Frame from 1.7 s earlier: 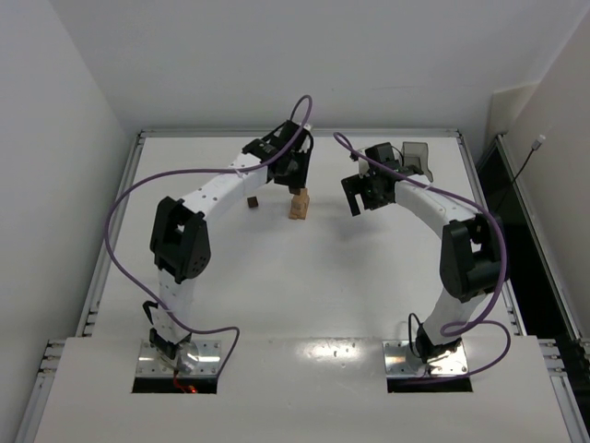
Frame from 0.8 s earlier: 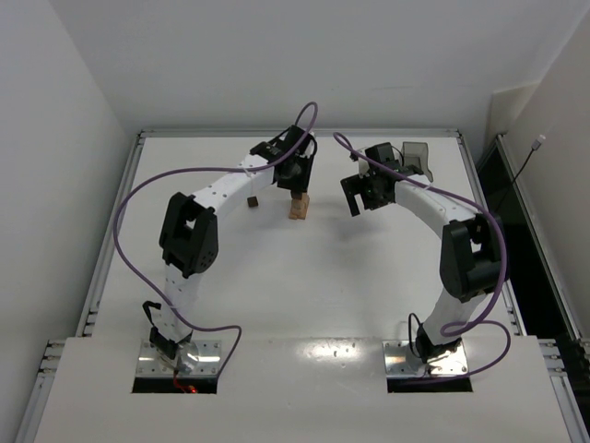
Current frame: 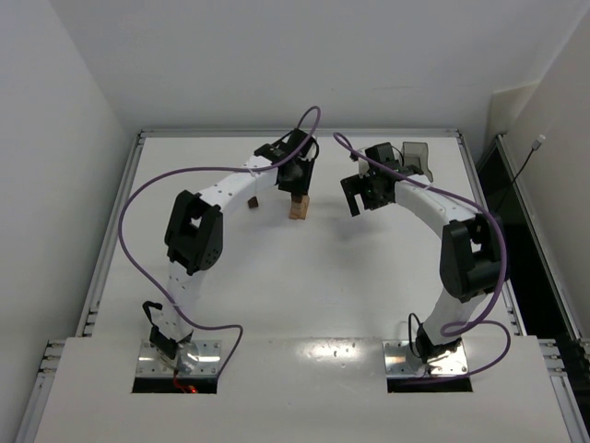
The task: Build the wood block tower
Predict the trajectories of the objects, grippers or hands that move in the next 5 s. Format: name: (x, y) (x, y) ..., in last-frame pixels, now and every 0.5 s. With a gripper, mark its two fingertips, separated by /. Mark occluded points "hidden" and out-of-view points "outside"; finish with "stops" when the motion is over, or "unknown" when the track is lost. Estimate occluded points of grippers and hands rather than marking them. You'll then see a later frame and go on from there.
robot's left gripper: (298, 193)/(305, 194) (298, 192)/(305, 194) (296, 192)/(305, 194) (295, 190)/(307, 193) (290, 177)/(306, 181) (225, 186)/(239, 194) (214, 210)/(222, 227) (242, 208)/(246, 218) (254, 201)/(257, 209) stops

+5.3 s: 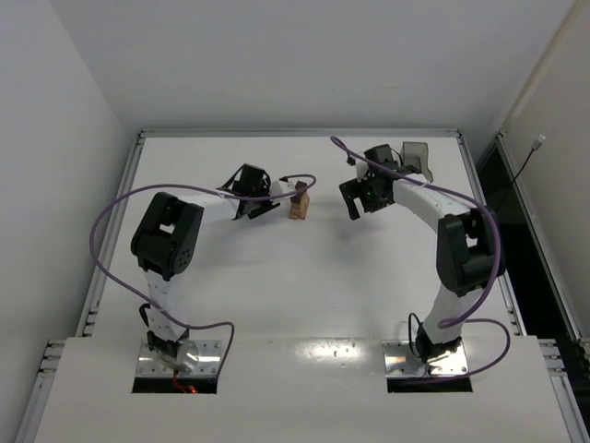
small dark wooden cube: hidden hidden hidden (257, 177) (266, 192) (267, 197) (269, 199) stops
robot's left gripper: (257, 200)/(260, 208) (254, 200)/(254, 201) (253, 200)/(254, 201) (257, 168)/(258, 169) (268, 194)/(268, 194) (265, 196)/(265, 195) (265, 192)/(265, 192) (268, 200)/(267, 200) stops
robot's right gripper: (352, 216)/(375, 206) (351, 216)/(375, 206) (351, 217)/(375, 207) (349, 201)/(373, 191) (338, 176)/(359, 165) (309, 188)/(324, 173) (279, 222)/(287, 201) (275, 223)/(283, 201) (272, 215)/(283, 194) (263, 217)/(273, 195) (263, 211)/(268, 200)

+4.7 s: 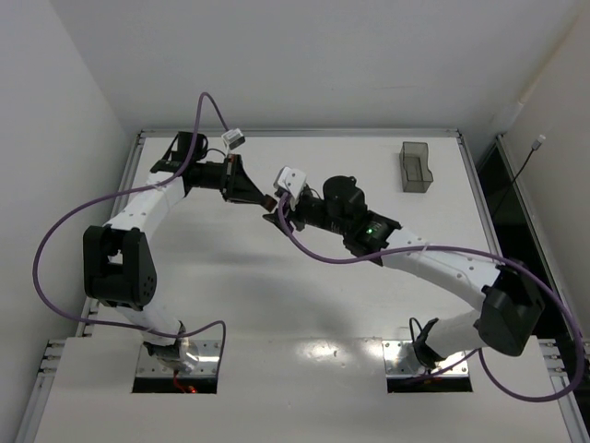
small dark wooden cube: (268, 203) (268, 202) (270, 201) (278, 193) hidden hidden hidden hidden hidden hidden hidden
robot's left gripper: (267, 202)/(267, 202) (267, 203)/(267, 202) (269, 204)/(266, 197) (227, 182)/(237, 175) (195, 183)/(220, 175) (187, 184)/(214, 176) (190, 188)/(216, 179) (191, 188)/(217, 179) stops
robot's right gripper: (263, 215)/(271, 198) (264, 209)/(267, 201) (263, 208)/(267, 200) (277, 200)/(282, 193) (292, 168)/(298, 164) (299, 178)/(306, 176) (293, 177)/(300, 176) (294, 182)/(301, 181) stops

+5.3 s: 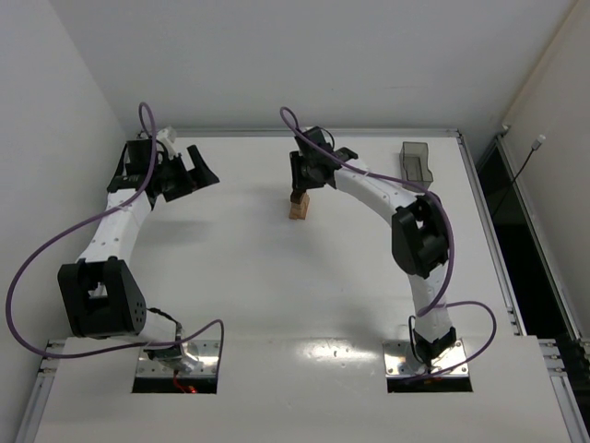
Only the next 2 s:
robot's left gripper: (194, 190)/(219, 180) (196, 190)/(220, 180) (197, 195)/(221, 185) (191, 214)/(219, 213) (185, 223)/(214, 222)
robot's right gripper: (295, 186)/(302, 185) (292, 186)/(306, 185) (295, 178)/(310, 174) (351, 199)/(367, 190) (385, 221)/(401, 215)

